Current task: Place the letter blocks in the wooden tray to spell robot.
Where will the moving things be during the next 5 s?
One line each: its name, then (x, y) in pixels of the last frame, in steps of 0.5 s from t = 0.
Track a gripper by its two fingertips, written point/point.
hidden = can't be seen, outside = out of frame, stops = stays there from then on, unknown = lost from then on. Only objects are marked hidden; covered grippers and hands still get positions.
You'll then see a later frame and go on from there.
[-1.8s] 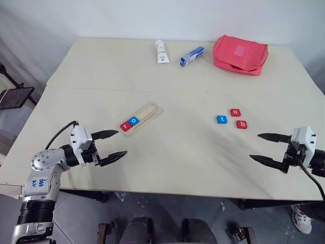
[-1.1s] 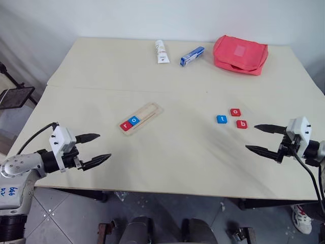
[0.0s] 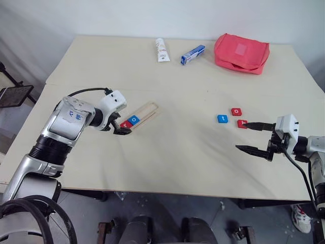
wooden tray: (139, 118) (141, 118) (143, 117) (144, 117) (144, 116) (144, 116) (145, 115) (167, 123) (195, 141) (205, 151) (204, 151)
red letter r block: (126, 125) (128, 125) (129, 124) (129, 123) (129, 122) (129, 122) (130, 122) (149, 127) (174, 140) (184, 147) (184, 146)
blue letter o block: (134, 120) (135, 120) (137, 119) (138, 119) (137, 118) (138, 118) (138, 118) (158, 124) (185, 140) (195, 148) (195, 148)
left gripper: (120, 116)/(132, 131) (123, 118)/(135, 133) (125, 118)/(136, 133) (125, 117)/(137, 132) (124, 116)/(136, 131) (123, 116)/(134, 131) (125, 118)/(135, 131) (145, 122)/(152, 137) (171, 134)/(174, 151) (181, 138)/(184, 158) (183, 115)/(185, 139)
right gripper: (243, 125)/(235, 146) (242, 125)/(234, 146) (242, 124)/(234, 145) (241, 124)/(233, 145) (239, 122)/(232, 143) (239, 121)/(232, 141) (239, 120)/(232, 140) (246, 123)/(238, 144) (258, 132)/(249, 153) (266, 135)/(255, 156) (268, 133)/(255, 152)

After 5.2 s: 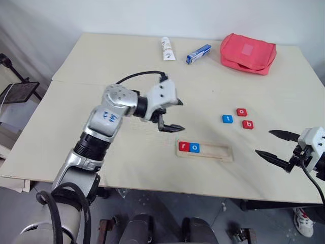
red letter b block: (248, 125) (247, 125) (246, 125) (246, 124) (243, 123) (243, 123) (241, 123) (248, 134) (245, 146) (244, 147) (243, 147)
left gripper: (183, 104)/(185, 129) (157, 110)/(159, 137) (148, 132)/(149, 158) (150, 127)/(151, 152) (152, 129)/(153, 155) (153, 133)/(153, 160) (153, 134)/(153, 161) (151, 133)/(151, 159) (153, 128)/(153, 154) (151, 130)/(151, 155) (155, 133)/(154, 159)
right gripper: (269, 131)/(255, 150) (267, 125)/(245, 132) (268, 136)/(246, 139) (269, 137)/(247, 140) (262, 117)/(241, 121) (254, 120)/(234, 124) (247, 122)/(236, 123) (254, 134)/(243, 135) (251, 145)/(239, 146) (253, 147)/(232, 148) (250, 139)/(238, 155)

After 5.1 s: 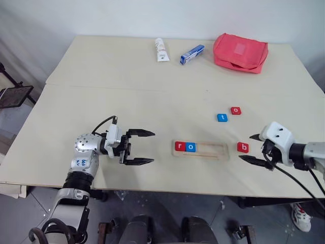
red letter b block: (243, 147) (244, 147) (237, 145) (207, 144) (205, 146) (203, 147) stops
left gripper: (155, 134)/(154, 160) (155, 139)/(153, 165) (155, 140)/(154, 167) (156, 137)/(155, 163) (156, 139)/(155, 165) (155, 141)/(155, 167) (156, 141)/(155, 167) (157, 140)/(156, 166) (157, 140)/(156, 166) (157, 139)/(156, 166) (155, 138)/(155, 164)
right gripper: (249, 137)/(239, 156) (244, 140)/(239, 157) (237, 140)/(234, 150) (206, 139)/(205, 149) (204, 140)/(203, 151) (202, 140)/(201, 154) (204, 139)/(203, 158) (208, 144)/(207, 152) (218, 142)/(216, 146) (234, 134)/(228, 140) (256, 134)/(244, 144)

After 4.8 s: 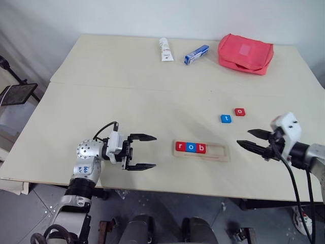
red letter o block: (240, 112) (240, 112) (238, 111) (239, 111) (237, 111) (235, 110) (233, 110) (239, 109) (248, 134) (247, 140) (247, 145)
left gripper: (157, 139)/(156, 165) (153, 136)/(153, 162) (152, 135)/(151, 161) (152, 139)/(152, 165) stops
right gripper: (247, 131)/(237, 141) (270, 139)/(254, 150) (268, 132)/(251, 143) (256, 115)/(238, 123) (249, 107)/(231, 111) (246, 108)/(228, 111) (241, 109)/(227, 110) (245, 108)/(234, 109) (253, 133)/(242, 134) (256, 137)/(242, 143) (258, 141)/(242, 152)

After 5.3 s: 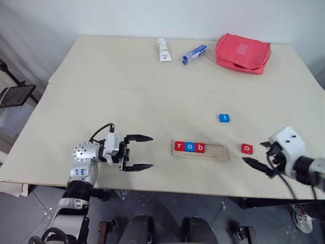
red letter o block: (247, 149) (247, 149) (247, 149) (242, 143) (227, 141) (212, 147) stops
right gripper: (260, 143)/(242, 158) (254, 140)/(244, 158) (247, 141)/(242, 159) (242, 137)/(238, 150) (227, 136)/(224, 146) (211, 142)/(209, 152) (211, 140)/(209, 154) (215, 135)/(210, 155) (223, 145)/(221, 152) (221, 148)/(219, 151) (217, 149)/(216, 151)

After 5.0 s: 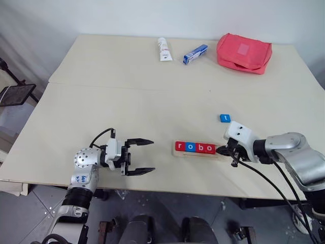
blue letter t block: (225, 118) (226, 119) (227, 119) (225, 118) (224, 118) (223, 118) (230, 122) (246, 139) (245, 151) stops
right gripper: (217, 149)/(216, 151) (238, 143)/(228, 151) (250, 133)/(232, 144) (241, 122)/(223, 128) (235, 114)/(217, 118) (229, 116)/(215, 118) (236, 122)/(225, 122) (252, 139)/(240, 139) (255, 149)/(237, 149) (251, 146)/(237, 155) (245, 143)/(241, 164)

